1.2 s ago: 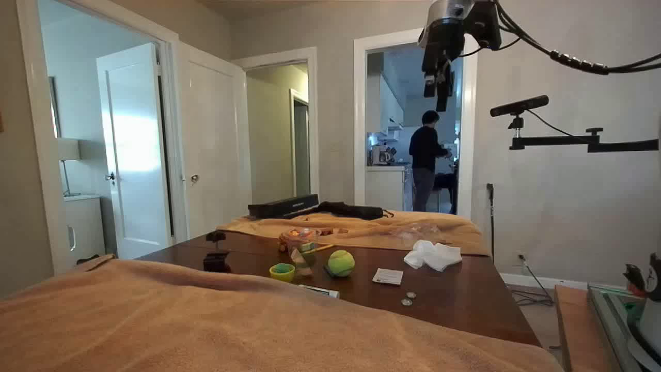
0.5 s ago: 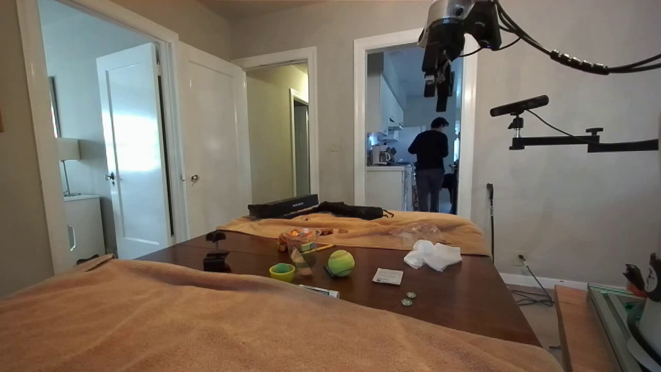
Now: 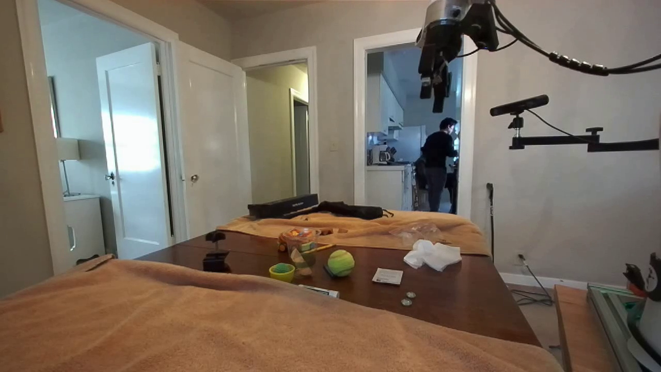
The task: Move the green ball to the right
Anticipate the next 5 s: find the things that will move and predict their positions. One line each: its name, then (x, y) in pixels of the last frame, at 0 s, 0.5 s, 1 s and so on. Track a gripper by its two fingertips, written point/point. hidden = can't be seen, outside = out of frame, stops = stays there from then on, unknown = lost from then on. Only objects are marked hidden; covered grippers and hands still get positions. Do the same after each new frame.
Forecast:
green tennis ball: (341, 263) (341, 263) (341, 263) (341, 263) (341, 263) (341, 263) (341, 263) (340, 263) (339, 253) (356, 226) (367, 214)
gripper: (438, 113)/(426, 101) (394, 164)/(378, 162) (387, 206)/(372, 209) (387, 209)/(372, 213) (380, 226)/(364, 232) (360, 245)/(345, 252) (351, 251)/(337, 260) (346, 258)/(337, 264) (342, 248)/(333, 254) (362, 220)/(352, 224) (376, 209)/(364, 211)

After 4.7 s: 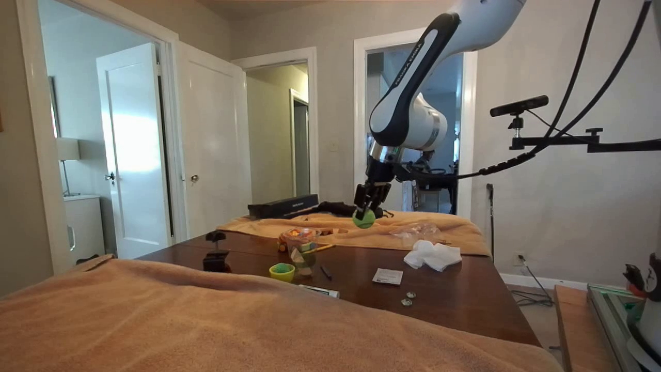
green tennis ball: (364, 218) (369, 211) (371, 216) (371, 221) (371, 227) (370, 232) stops
gripper: (370, 215)/(359, 219) (377, 208)/(364, 210) (382, 218)/(367, 218) (380, 223)/(363, 220) (383, 227)/(366, 222) (379, 234)/(365, 228) (378, 235)/(362, 228) (373, 225)/(350, 217) (363, 208)/(335, 202) (362, 197)/(332, 190) (369, 187)/(344, 181)

